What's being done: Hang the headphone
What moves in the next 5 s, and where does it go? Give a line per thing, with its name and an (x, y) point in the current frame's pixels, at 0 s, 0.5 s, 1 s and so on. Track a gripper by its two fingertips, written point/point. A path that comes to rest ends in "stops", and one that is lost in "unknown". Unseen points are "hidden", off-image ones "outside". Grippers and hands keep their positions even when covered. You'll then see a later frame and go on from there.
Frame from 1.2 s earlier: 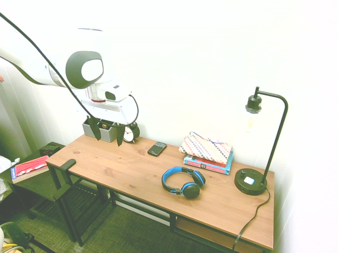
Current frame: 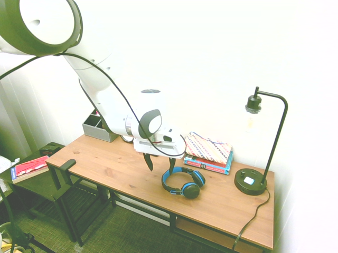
blue and black headphones: (184, 182) (184, 182) (184, 182) (185, 182) (176, 179) (135, 177) (94, 174) (67, 178) (62, 189) (60, 195) (63, 198)
gripper: (170, 173)/(153, 169) (178, 176)/(161, 172) (179, 176)/(165, 173) (172, 177)/(166, 175) (167, 177)/(166, 177) (145, 154)/(144, 154) (80, 159)/(79, 159) (53, 169)/(52, 168) (49, 182)/(49, 181) (48, 188)/(47, 188) (50, 187)/(50, 187)

